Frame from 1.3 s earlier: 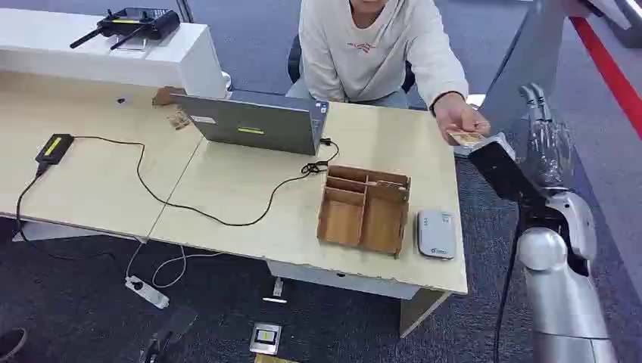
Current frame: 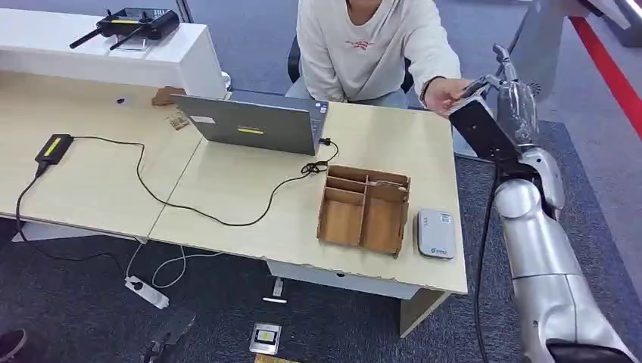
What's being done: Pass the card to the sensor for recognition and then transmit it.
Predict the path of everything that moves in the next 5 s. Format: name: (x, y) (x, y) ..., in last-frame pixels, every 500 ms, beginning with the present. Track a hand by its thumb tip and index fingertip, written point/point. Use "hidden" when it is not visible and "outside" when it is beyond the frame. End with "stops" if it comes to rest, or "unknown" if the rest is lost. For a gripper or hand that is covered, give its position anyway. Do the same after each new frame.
right robot hand: (465, 106)/(462, 94) (471, 126)/(470, 115) (477, 146)/(478, 136) (483, 166)/(485, 156) (461, 180)/(461, 166) (440, 195)/(440, 181) (420, 211)/(420, 196) (422, 209)/(423, 194) (430, 203)/(431, 188) (429, 204)/(429, 189) (422, 209)/(421, 195)
left robot hand: (169, 341)/(152, 343) (167, 340)/(150, 344) (165, 340)/(148, 344) (164, 339)/(145, 345) (164, 339)/(147, 344) (168, 333)/(151, 336) (172, 324)/(156, 327) (178, 318)/(162, 319) (184, 311)/(168, 311) (187, 307)/(171, 307) (188, 305)/(171, 307)
human hand on the left: (347, 101)/(340, 107) (348, 100)/(342, 106) (349, 99)/(344, 105) (350, 98)/(346, 104) (347, 82)/(344, 97) stops
human hand on the right: (459, 97)/(462, 108) (423, 92)/(425, 103) (386, 86)/(388, 98) (349, 80)/(351, 92) (349, 73)/(350, 86) stops

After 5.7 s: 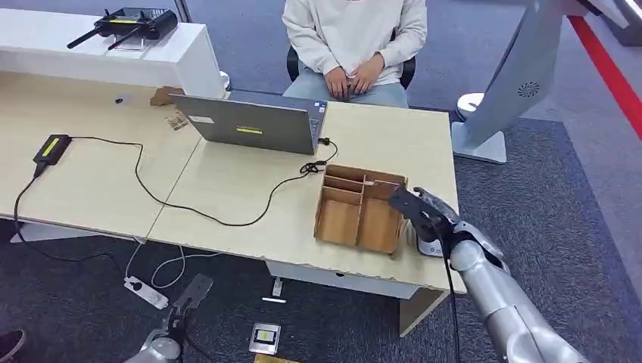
right robot hand: (412, 217)/(409, 203) (429, 207)/(428, 193) (447, 197)/(446, 184) (452, 198)/(453, 186) (451, 203)/(453, 191) (449, 205)/(450, 192) (448, 206)/(449, 193) (442, 208)/(443, 195) (432, 213)/(432, 199) (428, 211)/(428, 196) (425, 207)/(424, 192)

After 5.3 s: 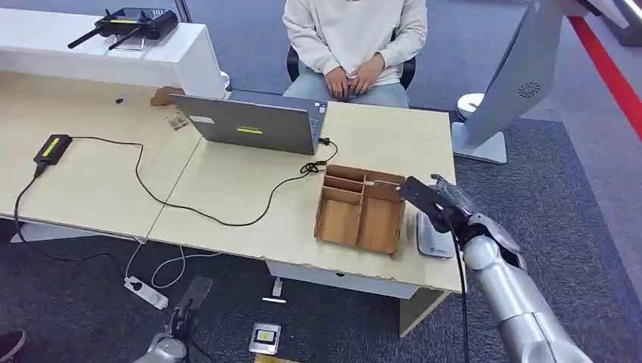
tan printed card: hidden hidden hidden (429, 244) hidden (447, 183) (469, 147) hidden hidden hidden (414, 138)
right robot hand: (423, 205)/(422, 190) (432, 207)/(432, 192) (430, 215)/(430, 200) (427, 224)/(425, 210) (427, 222)/(425, 208) (440, 196)/(441, 181) (476, 138)/(478, 122) (485, 96)/(490, 69) (450, 99)/(457, 67) (406, 113)/(414, 77) (390, 103)/(415, 50)
left robot hand: (190, 304)/(174, 308) (188, 305)/(171, 310) (188, 304)/(171, 308) (188, 302)/(171, 307) (188, 301)/(171, 305) (188, 296)/(171, 299) (194, 294)/(176, 293) (200, 289)/(184, 288) (199, 288)/(182, 292) (195, 289)/(178, 298) (187, 294)/(170, 302)
human hand on the left: (348, 79)/(346, 97) (348, 79)/(346, 97) (348, 79)/(346, 97) (348, 79)/(346, 97) (348, 80)/(347, 98) (350, 86)/(348, 101) (347, 98)/(342, 106) stops
human hand on the right: (350, 74)/(350, 88) (350, 74)/(350, 88) (350, 74)/(350, 88) (350, 74)/(350, 88) (357, 68)/(359, 81) (381, 63)/(383, 78) (446, 112)/(459, 119) (473, 98)/(485, 103) (447, 93)/(457, 102) (411, 96)/(420, 108) (404, 116)/(411, 129)

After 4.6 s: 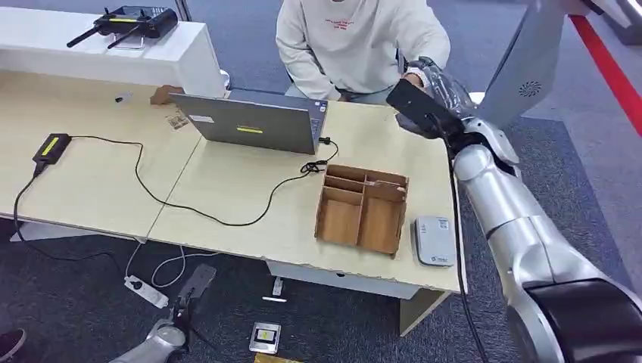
right robot hand: (397, 116)/(405, 79) (388, 99)/(417, 43) (392, 149)/(416, 92) (397, 153)/(421, 97) (386, 181)/(405, 133) (368, 196)/(386, 150) (360, 198)/(377, 154) (361, 200)/(377, 158) (363, 201)/(376, 163) (366, 202)/(380, 164) (376, 188)/(392, 143)
left robot hand: (195, 289)/(178, 299) (185, 296)/(169, 303) (181, 308)/(164, 314) (179, 308)/(162, 314) (183, 303)/(166, 308) (191, 297)/(175, 299) (194, 296)/(178, 297) (192, 298)/(176, 301) (190, 299)/(174, 304) (190, 297)/(173, 303) (190, 292)/(173, 300)
human hand on the right: (403, 96)/(412, 109) (404, 120)/(411, 134) (406, 125)/(411, 134) (403, 127)/(409, 140) (404, 125)/(413, 142) stops

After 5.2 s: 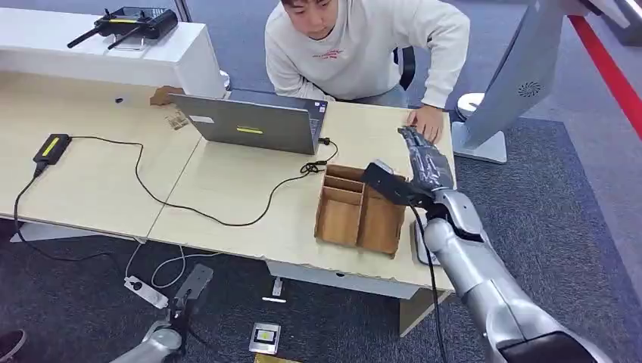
right robot hand: (381, 178)/(398, 129) (384, 175)/(402, 127) (383, 181)/(397, 138) (383, 185)/(393, 152) (384, 185)/(389, 170) (387, 185)/(391, 176) (403, 174)/(407, 164) (422, 160)/(425, 148) (441, 146)/(443, 132) (432, 128)/(434, 110) (417, 109)/(418, 86)
left robot hand: (191, 291)/(173, 299) (195, 291)/(179, 300) (198, 294)/(182, 303) (200, 295)/(185, 304) (200, 294)/(185, 303) (199, 293)/(183, 302) (201, 292)/(184, 298) (203, 292)/(187, 294) (206, 291)/(189, 290) (209, 289)/(192, 287) (212, 288)/(195, 285)
human hand on the right: (406, 124)/(415, 141) (406, 124)/(415, 141) (406, 125)/(416, 142) (406, 125)/(416, 142) (406, 125)/(416, 142) (406, 125)/(416, 142) (409, 129)/(417, 146) (412, 133)/(418, 150) (415, 137)/(418, 154) (411, 124)/(414, 142) (405, 107)/(409, 126)

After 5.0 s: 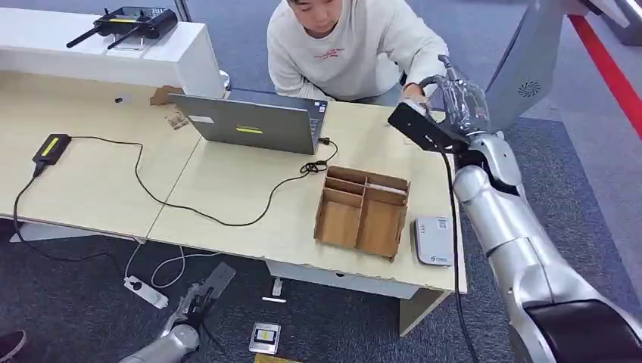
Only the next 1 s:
tan printed card: (409, 134) (389, 138) (385, 138)
right robot hand: (417, 109)/(418, 86) (399, 117)/(418, 70) (378, 114)/(408, 58)
left robot hand: (212, 288)/(195, 285) (210, 289)/(192, 287) (203, 291)/(187, 297)
human hand on the right: (405, 107)/(409, 126) (393, 110)/(393, 129) (389, 108)/(388, 120)

